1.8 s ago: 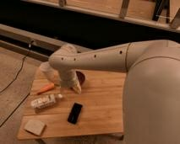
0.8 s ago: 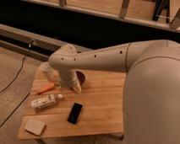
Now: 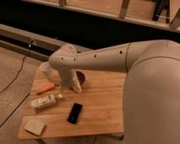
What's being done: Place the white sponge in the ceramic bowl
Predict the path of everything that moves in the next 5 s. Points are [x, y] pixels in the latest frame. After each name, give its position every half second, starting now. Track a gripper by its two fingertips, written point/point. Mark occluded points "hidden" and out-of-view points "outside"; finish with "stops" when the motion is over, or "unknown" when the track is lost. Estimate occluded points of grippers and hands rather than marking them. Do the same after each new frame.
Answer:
robot's right gripper: [63, 95]/[80, 93] [63, 95]/[80, 93] [62, 94]/[79, 92] [47, 107]/[64, 98] [33, 122]/[49, 107] [30, 128]/[41, 110] [30, 132]/[39, 113] [29, 135]/[37, 116] [26, 135]/[35, 117] stops

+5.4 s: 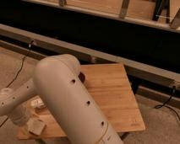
white sponge: [35, 127] [35, 127] [34, 128] [33, 121] [38, 102] [50, 83] [58, 74] [67, 69] [72, 70] [74, 74] [75, 78]
robot's right gripper: [26, 138]/[36, 120] [24, 140]/[34, 121] [26, 135]/[31, 124] [26, 126]/[27, 125] [33, 101]/[33, 100] [47, 80]/[48, 80] [55, 70]/[56, 69] [66, 65]/[67, 64] [72, 66]/[73, 66] [74, 71]/[75, 71] [75, 77]/[76, 76]

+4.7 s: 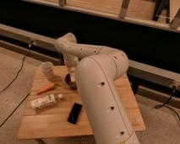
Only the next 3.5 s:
white sponge: [75, 76] [75, 80] hidden hidden hidden hidden hidden [75, 83]
robot's right gripper: [74, 74]/[75, 74] [75, 78]/[76, 77] [74, 80]/[76, 80] [71, 83]/[80, 80] [68, 84]/[83, 79] [66, 81]/[81, 74] [64, 77]/[80, 69] [65, 73]/[81, 67]

